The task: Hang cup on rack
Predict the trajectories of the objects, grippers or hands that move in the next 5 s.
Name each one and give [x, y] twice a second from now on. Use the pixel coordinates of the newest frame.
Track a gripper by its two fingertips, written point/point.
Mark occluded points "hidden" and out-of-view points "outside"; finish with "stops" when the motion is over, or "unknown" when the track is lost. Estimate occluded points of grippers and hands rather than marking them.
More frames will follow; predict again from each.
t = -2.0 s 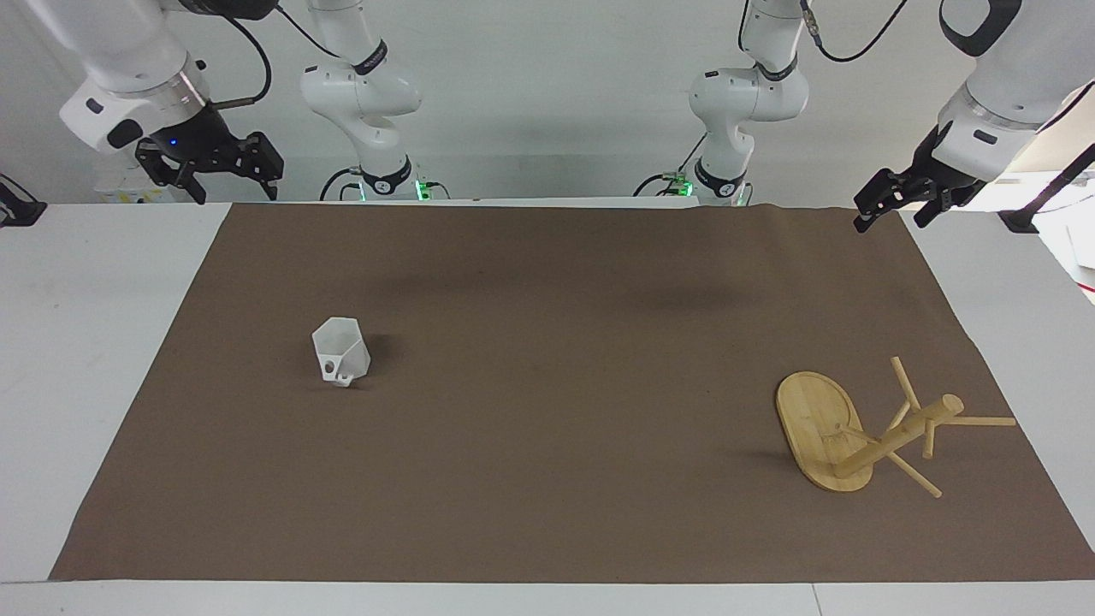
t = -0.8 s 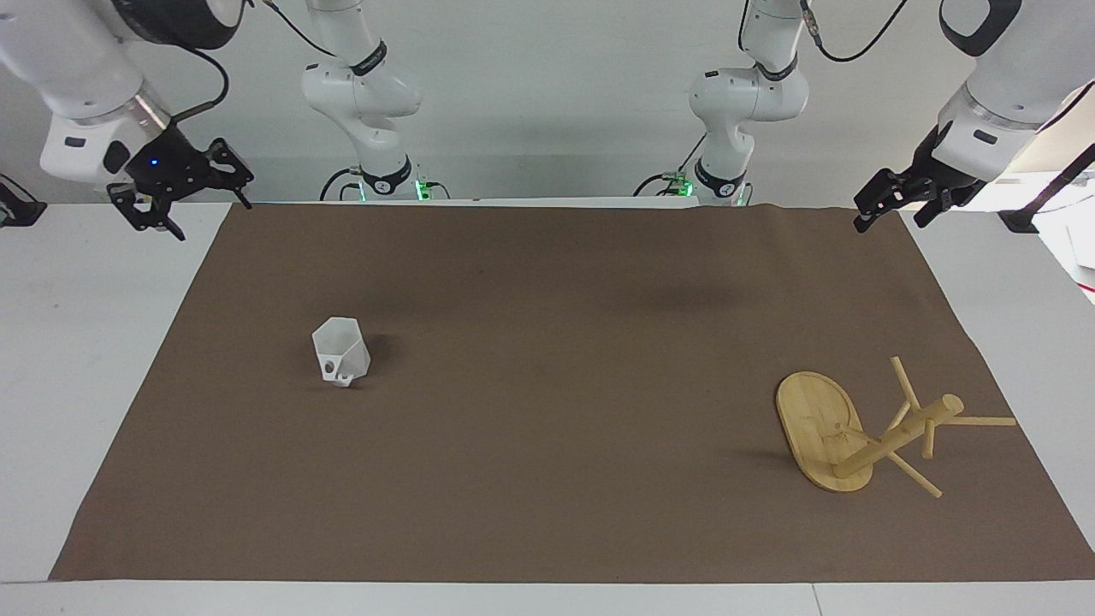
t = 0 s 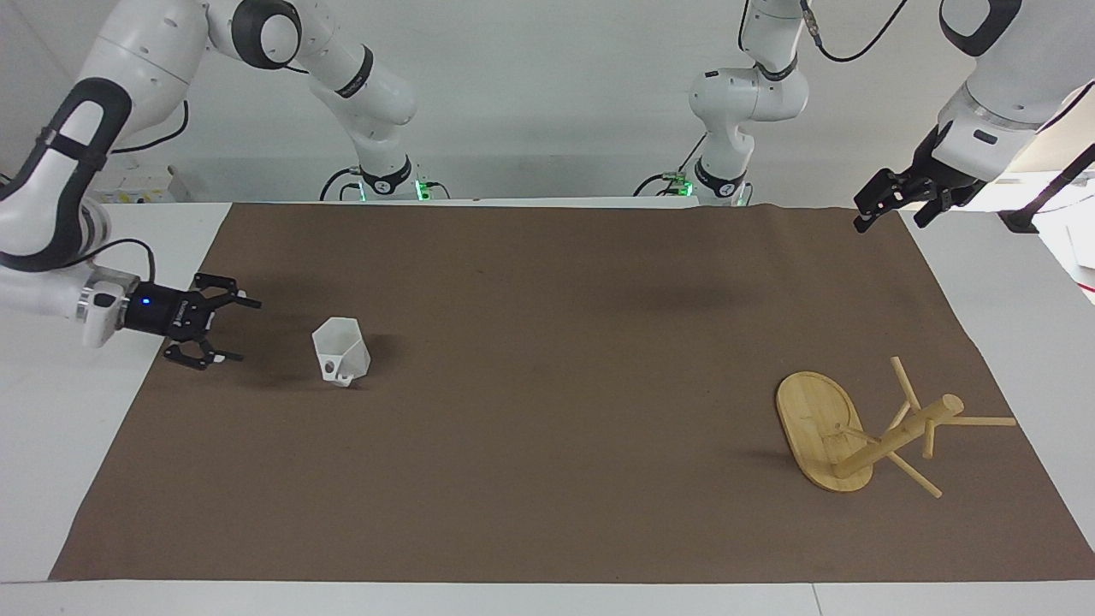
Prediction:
white faceted cup: [340, 351] [340, 351] [340, 351] [340, 351] [342, 350] [345, 349] [368, 343] [473, 337] [548, 323] [575, 316] [583, 315]
robot's left gripper: [863, 227]/[919, 221] [863, 227]/[919, 221] [863, 227]/[919, 221] [863, 227]/[919, 221] [863, 227]/[919, 221] [863, 227]/[919, 221] [861, 227]/[917, 221] [807, 229]/[864, 225] [687, 240]/[738, 231] [605, 285]/[651, 272] [590, 295]/[624, 285]
robot's right gripper: [246, 358]/[262, 309] [303, 364]/[314, 322] [328, 373]/[339, 331] [332, 375]/[343, 334] [342, 375]/[353, 334] [354, 371]/[363, 332] [379, 364]/[383, 332] [493, 365]/[494, 328] [564, 353]/[566, 316] [586, 342]/[589, 306] [586, 342]/[589, 306]

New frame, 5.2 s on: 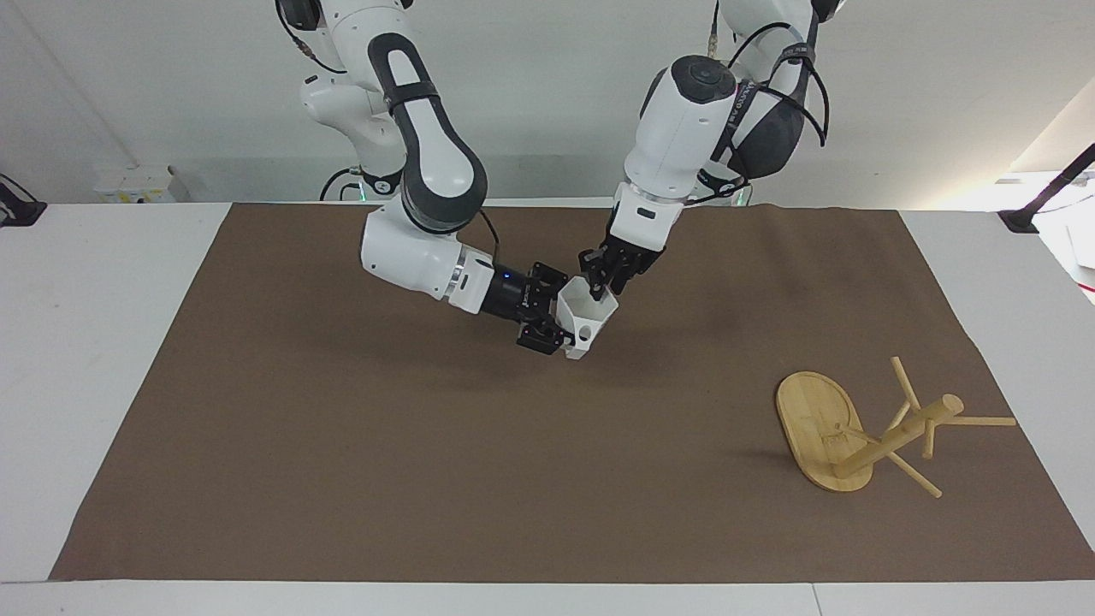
white faceted cup: [585, 315] [585, 316] [589, 321] [623, 336] [749, 383] [791, 411] [800, 417] [802, 423] [821, 428] [833, 436] [839, 445]
robot's left gripper: [596, 297]/[616, 291] [603, 300]/[605, 300] [608, 306]/[610, 306] [634, 319]/[636, 319] [758, 352]/[760, 351] [804, 386]/[805, 385] [805, 392]/[806, 392] [802, 400]/[803, 399] [824, 404]/[824, 403] [830, 405]/[832, 403] [807, 401]/[821, 387]
robot's right gripper: [586, 342]/[589, 306] [584, 344]/[588, 304] [513, 365]/[519, 318] [341, 368]/[359, 321] [223, 320]/[267, 278] [196, 241]/[258, 220] [205, 201]/[271, 194] [215, 201]/[279, 195] stops

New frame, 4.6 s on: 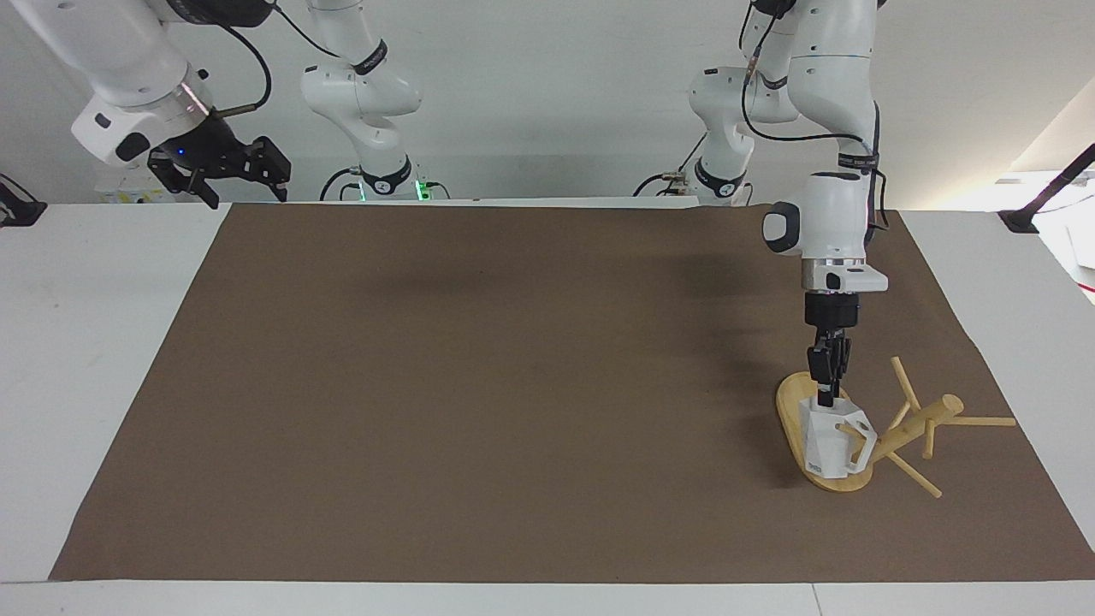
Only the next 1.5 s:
robot's left gripper: [829, 405]/[833, 402] [804, 392]/[820, 376] [802, 320]/[831, 304] [841, 245]/[894, 238]

